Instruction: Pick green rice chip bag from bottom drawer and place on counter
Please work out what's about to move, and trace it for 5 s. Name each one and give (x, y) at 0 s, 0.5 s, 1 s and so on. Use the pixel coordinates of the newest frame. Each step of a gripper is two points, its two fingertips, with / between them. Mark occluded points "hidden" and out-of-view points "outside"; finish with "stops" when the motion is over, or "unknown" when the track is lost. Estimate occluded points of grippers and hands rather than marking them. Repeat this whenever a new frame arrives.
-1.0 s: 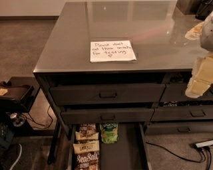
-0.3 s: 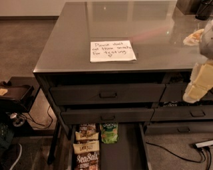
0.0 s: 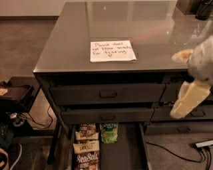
robot gripper: (172, 58)/(174, 116) (150, 88)/(149, 138) (136, 107)/(134, 151) (136, 108)/(134, 151) (132, 113)/(131, 155) (127, 119)/(126, 159) (122, 124)/(122, 162) (122, 133)/(120, 167) (120, 141)/(115, 169) (120, 141)/(115, 169) (120, 139)/(113, 166)

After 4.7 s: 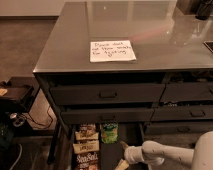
green rice chip bag: (109, 132) (109, 132) (109, 132) (109, 132) (109, 132) (109, 132) (109, 132) (109, 132) (109, 131) (113, 132) (120, 136)
robot gripper: (121, 142)/(115, 169) (120, 137)/(112, 164) (120, 136)/(110, 162) (119, 134)/(108, 159) (117, 129)/(106, 152) (116, 125)/(106, 147) (117, 124)/(106, 145) (116, 124)/(107, 143) (113, 127)/(109, 140) (117, 132)/(113, 142) (125, 137)/(120, 147)

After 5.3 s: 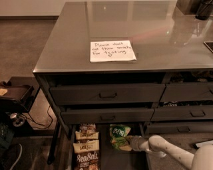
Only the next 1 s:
green rice chip bag: (119, 137) (123, 140) (126, 144)
robot gripper: (125, 137)/(120, 148) (128, 141)/(123, 152) (132, 144)/(127, 157)

